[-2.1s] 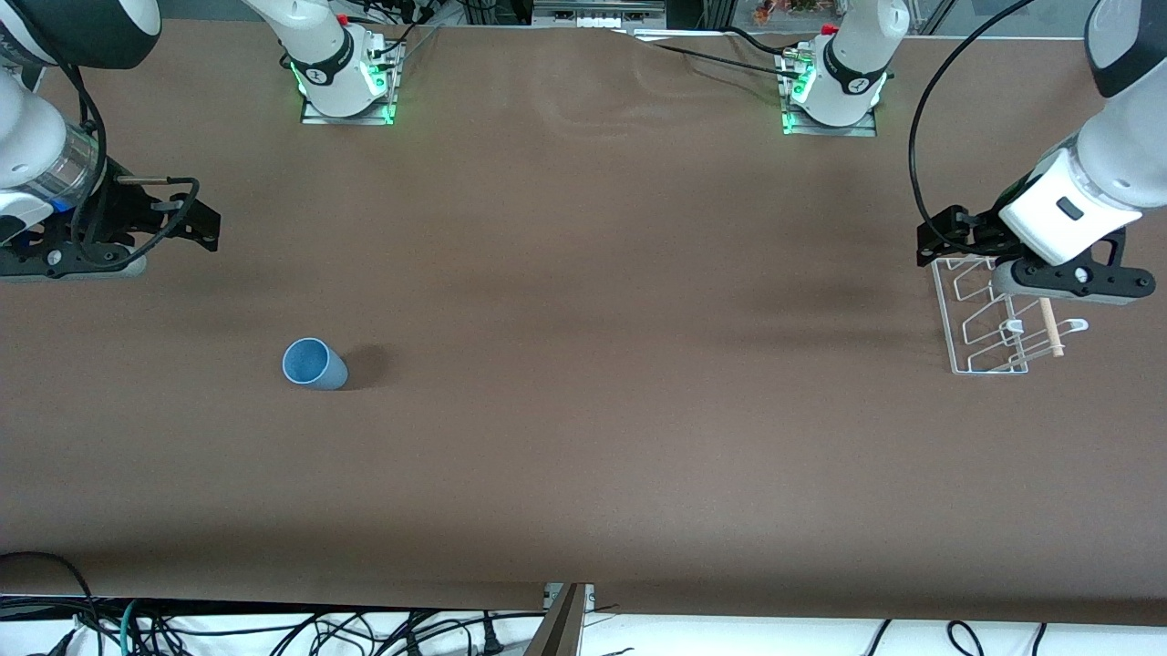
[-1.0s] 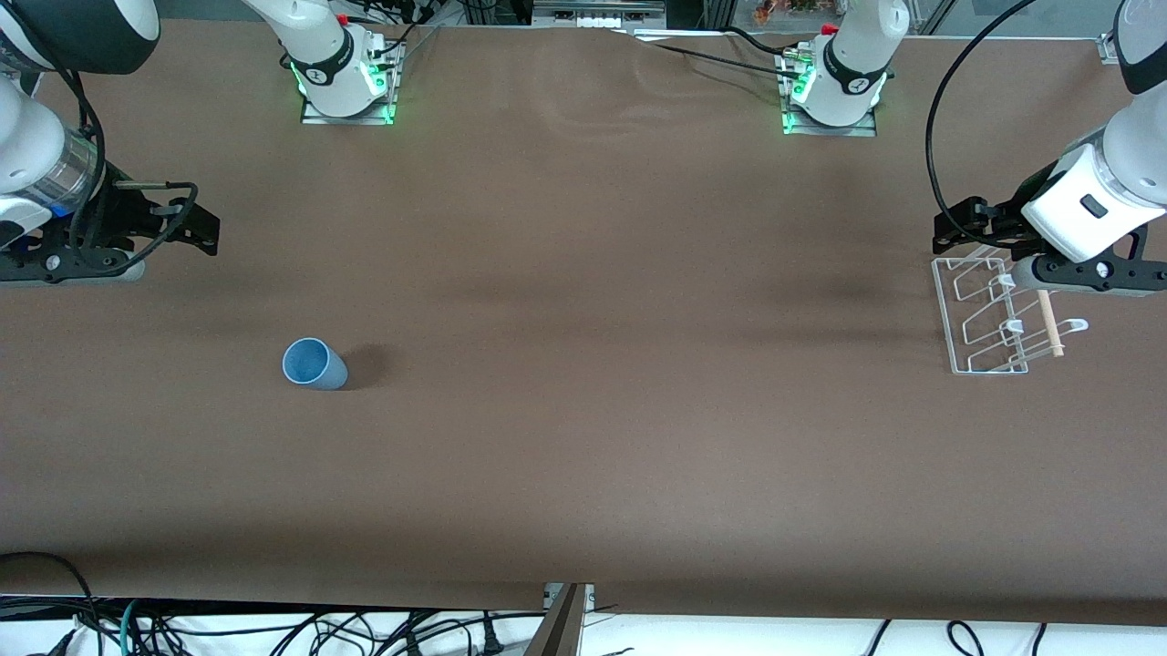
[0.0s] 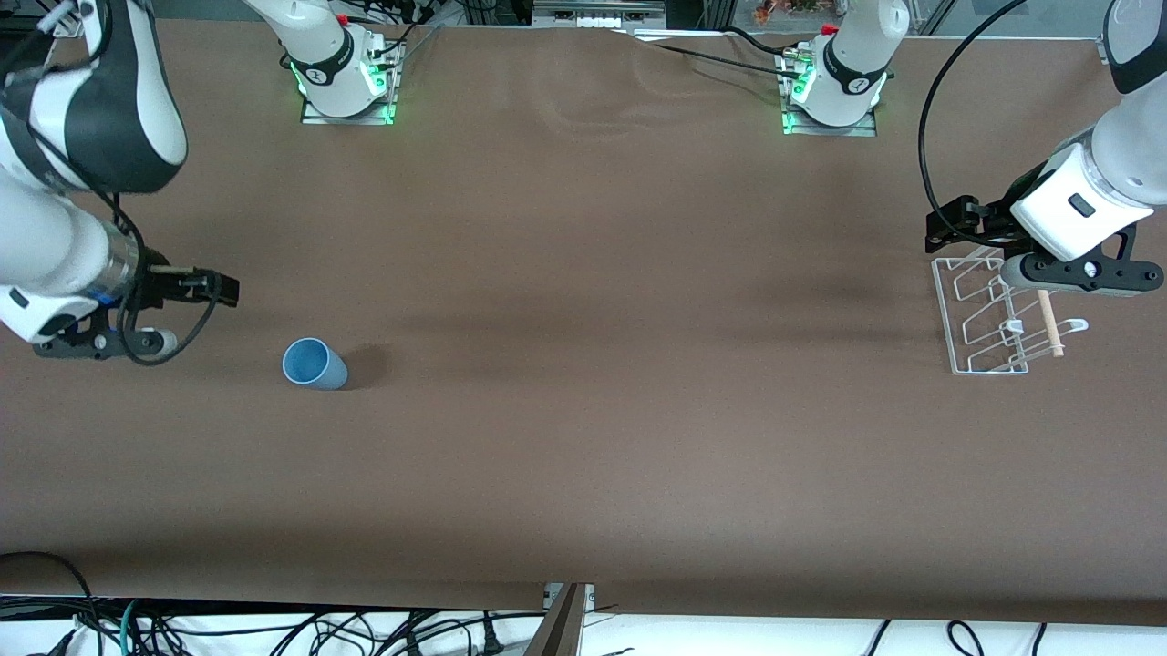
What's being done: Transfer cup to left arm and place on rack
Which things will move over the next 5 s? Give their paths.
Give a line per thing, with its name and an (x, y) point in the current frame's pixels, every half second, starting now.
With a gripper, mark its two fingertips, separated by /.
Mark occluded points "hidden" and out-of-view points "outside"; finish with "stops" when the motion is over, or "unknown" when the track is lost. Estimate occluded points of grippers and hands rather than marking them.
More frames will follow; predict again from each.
blue plastic cup: (315, 364) (315, 364) (315, 364) (315, 364) (318, 362) (328, 360) (380, 371) (479, 361) (568, 349) (625, 327) (659, 297)
robot's left gripper: (929, 245)/(1000, 252) (927, 245)/(998, 252) (927, 245)/(998, 252) (927, 245)/(999, 252) (929, 245)/(1000, 252) (929, 245)/(1000, 252) (931, 246)/(1002, 252) (931, 246)/(1002, 252) (916, 244)/(987, 253) (865, 240)/(920, 278) (807, 252)/(835, 311)
robot's right gripper: (163, 300)/(231, 299) (199, 340)/(259, 339) (248, 358)/(300, 355) (258, 354)/(309, 353) (285, 353)/(308, 353) (300, 360)/(303, 360) (360, 372)/(362, 371) (457, 363)/(460, 363) (549, 351)/(552, 351) (602, 324)/(605, 325) (636, 297)/(639, 297)

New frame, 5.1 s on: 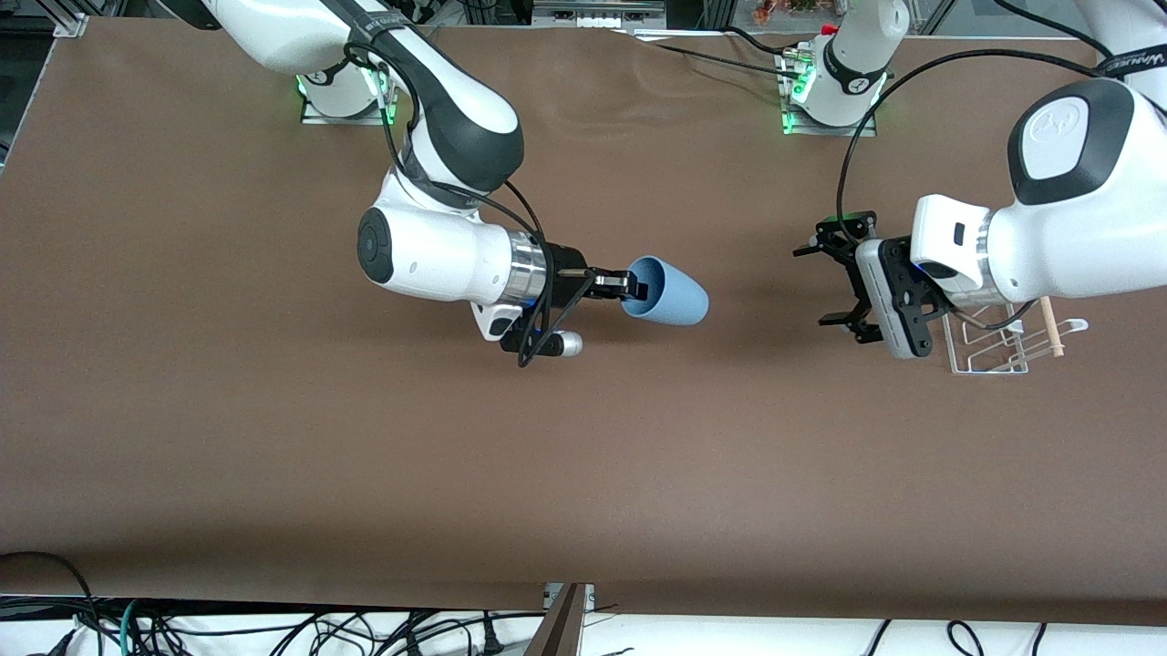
blue plastic cup: (666, 292) (671, 287) (674, 285) (672, 286) (679, 284) (716, 275) (810, 264) hidden hidden (1034, 216) (1026, 202)
robot's left gripper: (798, 253)/(822, 316) (748, 262)/(751, 331) (694, 263)/(694, 328) (684, 267)/(683, 321) (686, 268)/(685, 317) (723, 257)/(719, 305) (836, 238)/(841, 286) (966, 204)/(982, 251) (1027, 198)/(1059, 237) (1024, 198)/(1057, 230) (1015, 186)/(1043, 216)
robot's right gripper: (641, 293)/(643, 293) (652, 283)/(654, 283) (650, 284)/(653, 285) (649, 286)/(651, 286) (647, 286)/(653, 286) (600, 302)/(638, 305) (468, 329)/(513, 328) (311, 359)/(366, 350) (185, 346)/(251, 344) (106, 297)/(184, 300) (104, 278)/(183, 273)

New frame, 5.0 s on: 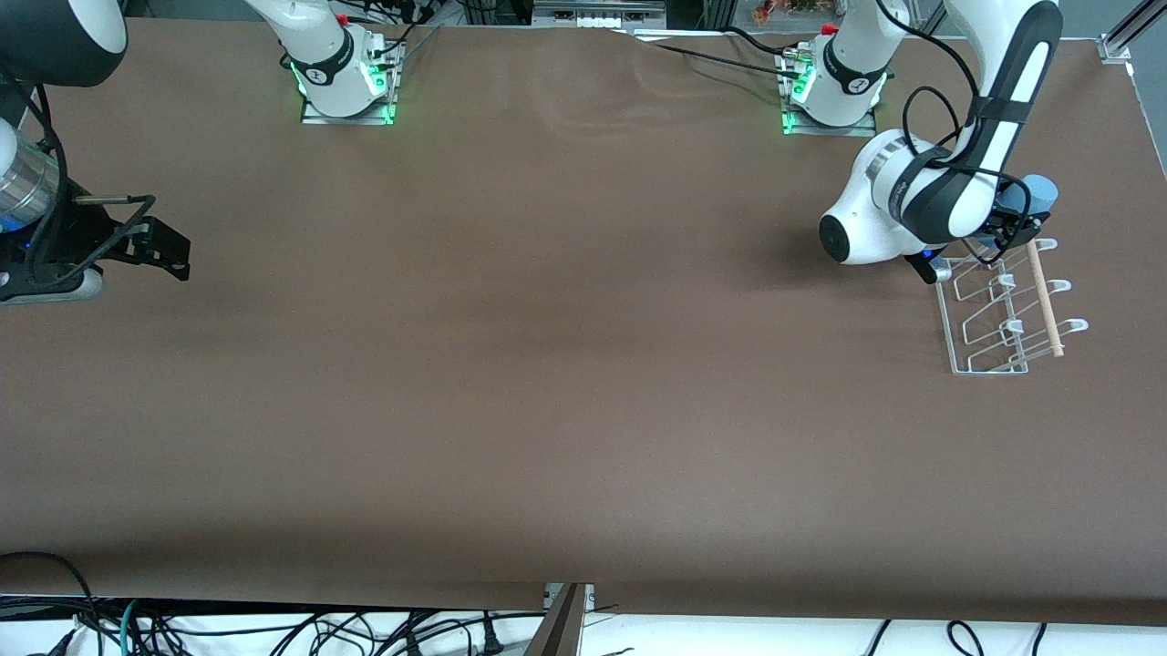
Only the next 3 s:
blue plastic cup: (1027, 200) (1021, 217) (1014, 226) (980, 253) hidden (965, 266) (965, 266)
robot's left gripper: (1015, 186)/(1044, 216) (1015, 203)/(1039, 235) (1011, 210)/(1033, 242) (1002, 210)/(1030, 251) (1020, 211)/(1062, 248) (977, 200)/(1046, 218) (936, 204)/(1006, 224)

